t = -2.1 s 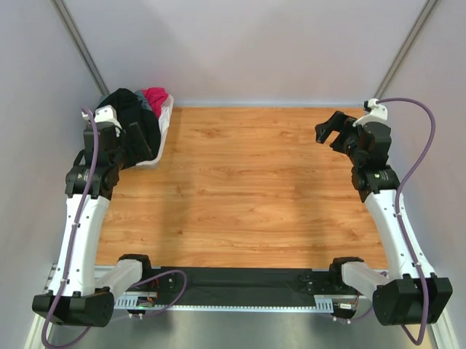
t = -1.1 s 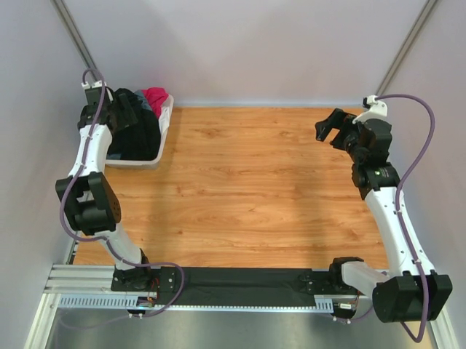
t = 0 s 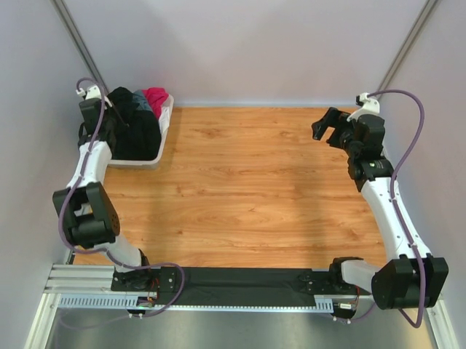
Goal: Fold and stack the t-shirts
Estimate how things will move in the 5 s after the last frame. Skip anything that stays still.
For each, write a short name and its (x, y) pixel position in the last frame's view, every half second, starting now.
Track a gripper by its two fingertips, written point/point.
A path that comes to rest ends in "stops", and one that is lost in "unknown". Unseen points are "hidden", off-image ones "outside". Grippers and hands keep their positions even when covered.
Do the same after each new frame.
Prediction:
black t-shirt: (128, 128) (119, 107) (177, 137) (243, 184) (249, 189) (249, 189) (250, 186) (252, 176) (263, 178) (270, 182) (263, 173)
robot's left gripper: (122, 120)/(122, 120) (101, 81)/(101, 81) (167, 68)/(167, 68) (234, 168)/(258, 174) (191, 170)/(216, 169) (195, 189)/(217, 188) (199, 192)/(221, 191) (215, 181)/(235, 182) (235, 174)/(250, 178) (243, 178)/(257, 181) (250, 175)/(250, 175)
robot's right gripper: (313, 125)/(337, 131) (310, 120)/(334, 125) (322, 126)/(347, 134) (312, 152)/(336, 156) (261, 180)/(282, 179) (246, 171)/(260, 167) (251, 169)/(251, 169) (260, 140)/(260, 140) (274, 140)/(274, 140) (278, 144)/(278, 144) (291, 141)/(291, 141)

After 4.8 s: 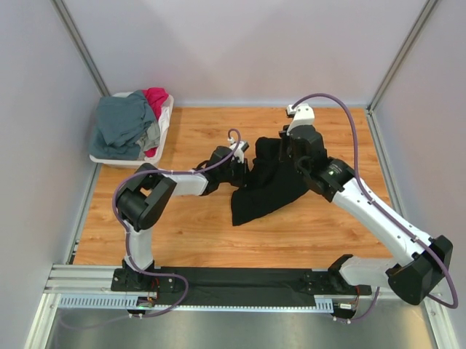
black t-shirt: (270, 182) (248, 154) (213, 144) (176, 167) (172, 174) (170, 177) (175, 174) (197, 154) (205, 148) (225, 180) (228, 185)
robot's left gripper: (255, 181)/(255, 181) (209, 119)/(209, 119) (169, 95)/(169, 95) (152, 101)/(152, 101) (140, 121)/(140, 121) (130, 137)/(130, 137) (125, 137)/(125, 137) (122, 114)/(122, 114) (124, 94)/(124, 94) (159, 147)/(159, 147) (177, 156)/(177, 156)
robot's right gripper: (282, 142)/(282, 142) (307, 131)/(307, 131) (306, 115)/(306, 115) (287, 133)/(294, 132) (213, 185)/(231, 171) (196, 200)/(209, 183) (201, 185)/(201, 185) (257, 109)/(257, 109) (275, 112)/(275, 112) (282, 174)/(282, 174) (271, 157)/(284, 157)

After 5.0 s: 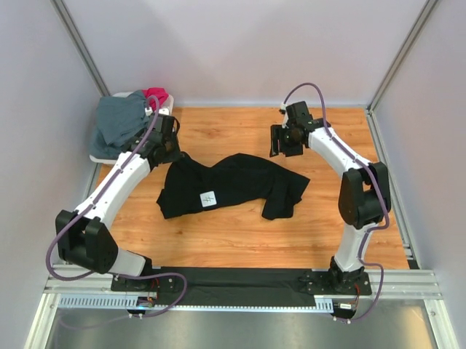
black t-shirt: (228, 185) (228, 185) (228, 185) (226, 184) (224, 185) (225, 186) (225, 186) (225, 186) (225, 186) (223, 174) (220, 146)
robot's left gripper: (177, 156)/(177, 156) (177, 153)/(177, 153) (175, 156)/(175, 156) (174, 156)/(174, 156) (172, 150)/(172, 150) (176, 159)/(176, 159) (176, 160)/(176, 160) (175, 161)/(175, 161) (174, 160)/(174, 160) (162, 132)/(162, 132) (128, 82)/(128, 82)
robot's right gripper: (271, 156)/(285, 156) (262, 197)/(283, 193) (260, 212)/(278, 208) (273, 187)/(273, 187) (299, 199)/(299, 199) (290, 170)/(311, 176) (264, 192)/(285, 193) (268, 205)/(282, 205) (281, 200)/(281, 200) (307, 144)/(307, 144) (349, 89)/(349, 89)

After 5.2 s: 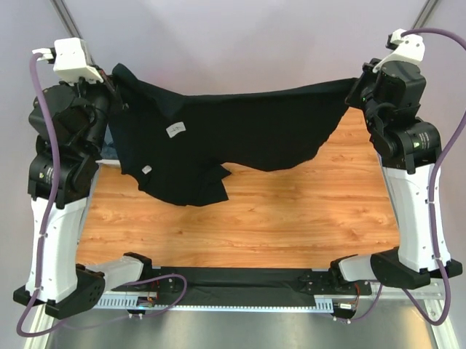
black t-shirt: (219, 134) (233, 134) (235, 135) (238, 138) (247, 156) (251, 187) (271, 191) (269, 187) (269, 181) stops
robot's left gripper: (115, 74)/(115, 74) (125, 76)/(125, 76) (135, 76)/(135, 76) (137, 73)/(137, 73) (109, 96)/(109, 96) (105, 98)/(105, 98) (190, 100)/(190, 100) (207, 104)/(207, 104) (211, 94)/(211, 94) (216, 107)/(216, 107) (219, 112)/(219, 112)
robot's right gripper: (358, 82)/(358, 82) (384, 75)/(384, 75) (364, 92)/(364, 92) (387, 88)/(387, 88) (425, 104)/(425, 104) (437, 112)/(437, 112) (382, 118)/(382, 118) (356, 129)/(356, 129) (354, 116)/(354, 116) (355, 116)/(355, 116) (358, 127)/(358, 127)

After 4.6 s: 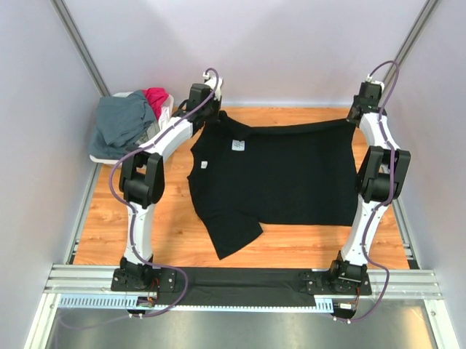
black t-shirt: (269, 178) (269, 179) (269, 185) (269, 188) stops
robot's left gripper: (218, 114)/(218, 114) (221, 113)/(221, 113) (216, 128)/(216, 128) (215, 139)/(215, 139) (212, 157)/(212, 157) (212, 162)/(212, 162) (206, 166)/(213, 169) (207, 128)/(224, 131) (211, 150)/(216, 150) (202, 155)/(205, 154) (197, 151)/(199, 150)
robot's right gripper: (356, 120)/(356, 120) (360, 126)/(360, 126) (360, 138)/(360, 138) (359, 147)/(359, 147) (357, 158)/(357, 158) (357, 161)/(357, 161) (352, 165)/(358, 166) (348, 140)/(354, 142) (335, 149)/(336, 150) (338, 148)/(339, 148) (341, 148)/(342, 148)

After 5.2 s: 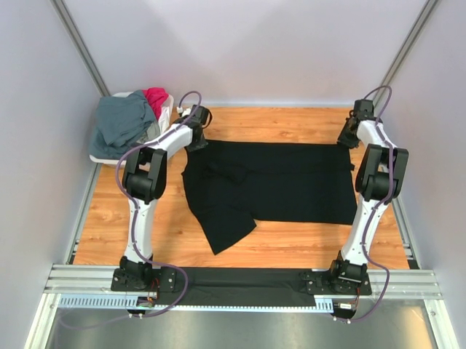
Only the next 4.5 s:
robot's left gripper: (195, 150)/(199, 149) (195, 146)/(211, 142) (200, 175)/(216, 167) (212, 171)/(227, 162) (221, 171)/(222, 171) (220, 168)/(220, 168) stops
robot's right gripper: (340, 145)/(344, 147) (345, 150)/(352, 154) (354, 166)/(363, 171) (362, 168)/(370, 174) (362, 168)/(368, 174) (354, 162)/(358, 167) (350, 167)/(355, 172) (350, 161)/(356, 167) (349, 163)/(356, 167) (347, 165)/(355, 169)

